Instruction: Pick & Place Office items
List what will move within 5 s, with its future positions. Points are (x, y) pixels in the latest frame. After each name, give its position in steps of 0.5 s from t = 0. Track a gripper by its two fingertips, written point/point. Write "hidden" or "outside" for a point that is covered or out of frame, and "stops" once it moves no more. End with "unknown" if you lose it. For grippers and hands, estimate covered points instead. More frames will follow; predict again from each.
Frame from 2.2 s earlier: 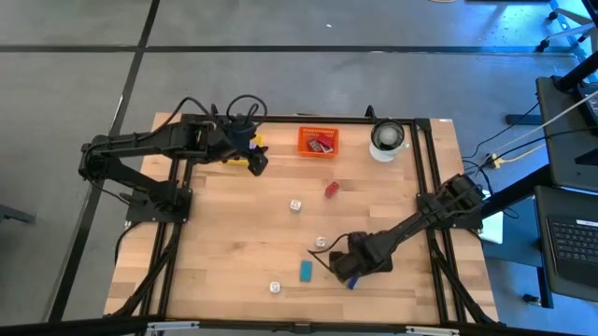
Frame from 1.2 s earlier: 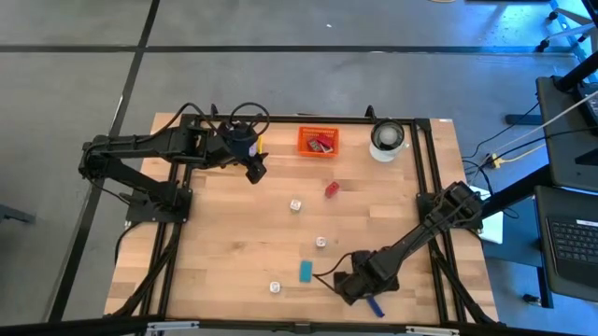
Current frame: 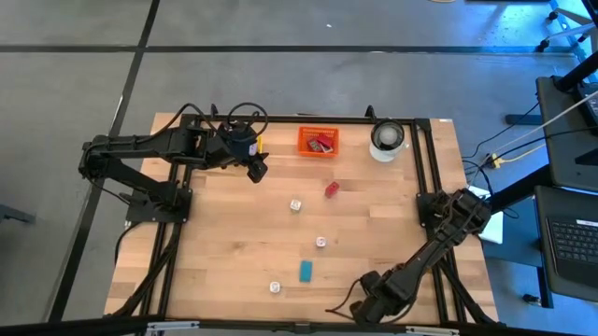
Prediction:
blue stick-shaped item: hidden hidden (350, 222) (342, 153) (326, 140) (311, 127) (306, 124) (308, 130) (307, 137) (306, 143) (306, 144)
robot's left gripper: (257, 142)/(268, 154) (257, 142)/(268, 153) (254, 135)/(266, 146) (251, 129)/(264, 141) (246, 119)/(258, 133) (244, 123)/(256, 136) (237, 112)/(251, 124) (228, 101)/(243, 111) (228, 101)/(242, 111) (233, 107)/(247, 117) (251, 128)/(261, 141)
robot's right gripper: (375, 315)/(386, 311) (369, 306)/(372, 305) (343, 222)/(346, 220) (336, 152)/(339, 150) (320, 134)/(322, 132) (307, 128)/(310, 125) (302, 126)/(304, 124) (307, 134)/(309, 132) (307, 139)/(311, 136) (309, 138)/(318, 133) (318, 158)/(326, 151)

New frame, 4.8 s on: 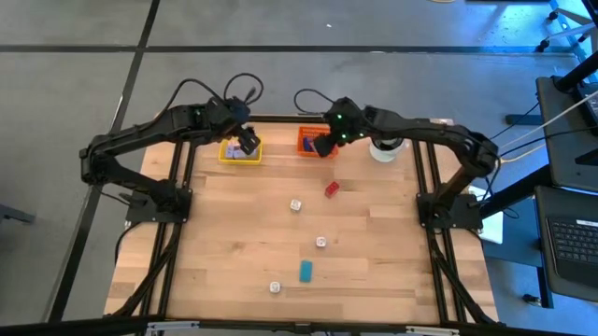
small white block: (295, 205) (295, 205) (295, 205) (295, 205) (295, 205) (295, 205) (295, 205) (295, 205) (295, 202) (296, 188) (294, 160)
robot's left gripper: (240, 115)/(252, 126) (266, 149)/(271, 164) (286, 190)/(283, 205) (293, 194)/(294, 209) (279, 187)/(279, 202) (286, 186)/(284, 201) (291, 193)/(288, 206) (299, 198)/(295, 212) (300, 202)/(297, 211) (304, 187)/(303, 196) (299, 154)/(301, 164)
robot's right gripper: (315, 145)/(323, 140) (326, 169)/(334, 162) (351, 174)/(358, 164) (360, 171)/(366, 159) (358, 170)/(367, 160) (357, 170)/(366, 160) (356, 169)/(365, 160) (355, 169)/(364, 160) (355, 169)/(363, 160) (355, 169)/(363, 159) (338, 160)/(346, 151)

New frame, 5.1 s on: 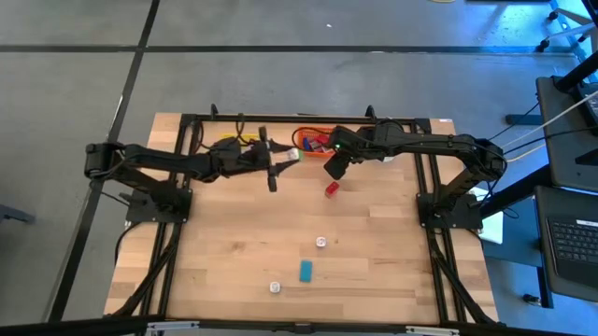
robot's left gripper: (297, 150)/(299, 160) (268, 123)/(275, 129) (238, 136)/(246, 138) (237, 139)/(246, 140) (242, 140)/(251, 142) (247, 140)/(257, 143) (255, 137)/(262, 140) (258, 144)/(264, 147) stops
robot's right gripper: (335, 159)/(344, 150) (332, 158)/(341, 149) (330, 157)/(338, 148) (328, 156)/(337, 147) (328, 156)/(337, 147) (339, 180)/(343, 169) (338, 191)/(332, 179) (337, 190)/(330, 180) (332, 192)/(325, 182) (328, 191)/(325, 185) (306, 177)/(306, 170)

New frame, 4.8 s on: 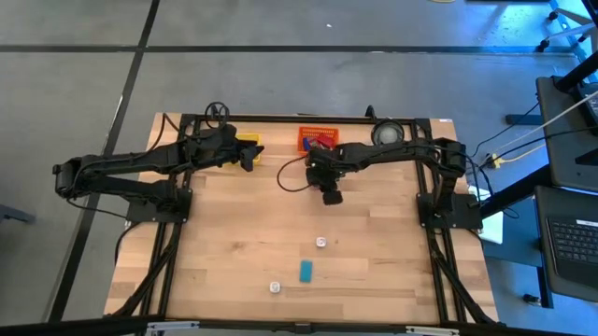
red block: hidden (288, 147) (289, 131) (288, 132) (287, 135) (286, 131) (285, 127) (272, 128) (246, 135) hidden hidden
robot's left gripper: (257, 143)/(264, 147) (255, 138)/(262, 143) (263, 123)/(269, 134) (266, 115)/(273, 134) (283, 119)/(287, 136) (285, 127)/(287, 135) (286, 130)/(287, 137) (272, 125)/(277, 129) (243, 133)/(249, 137) (239, 138)/(246, 141) (254, 128)/(263, 132)
robot's right gripper: (319, 188)/(318, 181) (289, 153)/(290, 146) (290, 137)/(292, 129) (290, 137)/(291, 129) (289, 141)/(290, 133) (289, 142)/(289, 133) (291, 147)/(291, 132) (313, 151)/(317, 134) stops

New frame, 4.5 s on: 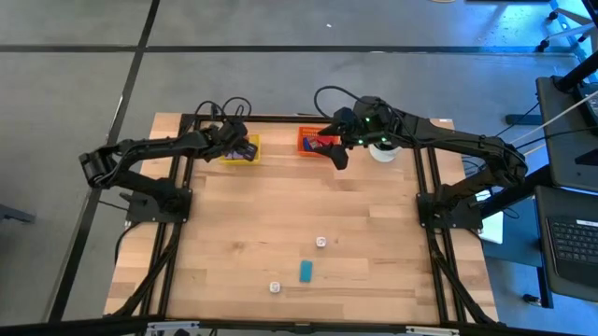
small white block: (275, 287) (275, 287) (275, 287) (275, 287) (275, 287) (275, 287) (275, 287) (275, 287) (279, 279) (283, 239) (285, 192)
robot's left gripper: (239, 138)/(246, 141) (254, 128)/(263, 132) (283, 188)/(285, 196) (268, 240)/(269, 251) (261, 274)/(257, 286) (269, 276)/(265, 288) (276, 279)/(270, 295) (281, 281)/(276, 294) (281, 281)/(278, 289) (294, 241)/(292, 251) (299, 178)/(302, 187)
robot's right gripper: (313, 150)/(318, 134) (315, 153)/(320, 137) (319, 157)/(323, 141) (322, 160)/(326, 143) (321, 156)/(328, 141) (321, 154)/(329, 140) (321, 155)/(328, 141) (321, 158)/(328, 143) (322, 159)/(329, 145) (323, 159)/(329, 144) (330, 140)/(338, 121)

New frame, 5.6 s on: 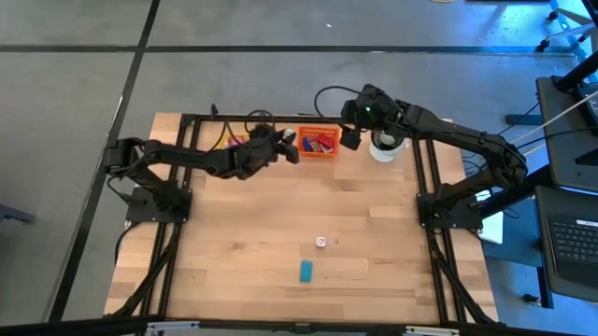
small white block: (289, 134) hidden hidden hidden hidden hidden hidden (248, 141) stops
small white block: (320, 242) (320, 242) (320, 242) (320, 242) (320, 242) (320, 242) (320, 242) (320, 242) (320, 242) (319, 238) (313, 215)
robot's left gripper: (288, 131)/(295, 133) (262, 134)/(269, 135) (248, 137)/(255, 137) (251, 132)/(262, 135) (267, 136)/(275, 140) (266, 150)/(274, 158) (268, 160)/(277, 166) (272, 176)/(281, 182) stops
robot's right gripper: (339, 123)/(347, 105) (338, 123)/(347, 104) (337, 122)/(348, 105) (332, 131)/(340, 114) (331, 153)/(340, 139) (341, 214)/(338, 196) (342, 234)/(336, 216) (332, 251)/(323, 232) (323, 254)/(315, 236) (320, 245)/(316, 235) (315, 228)/(313, 221)

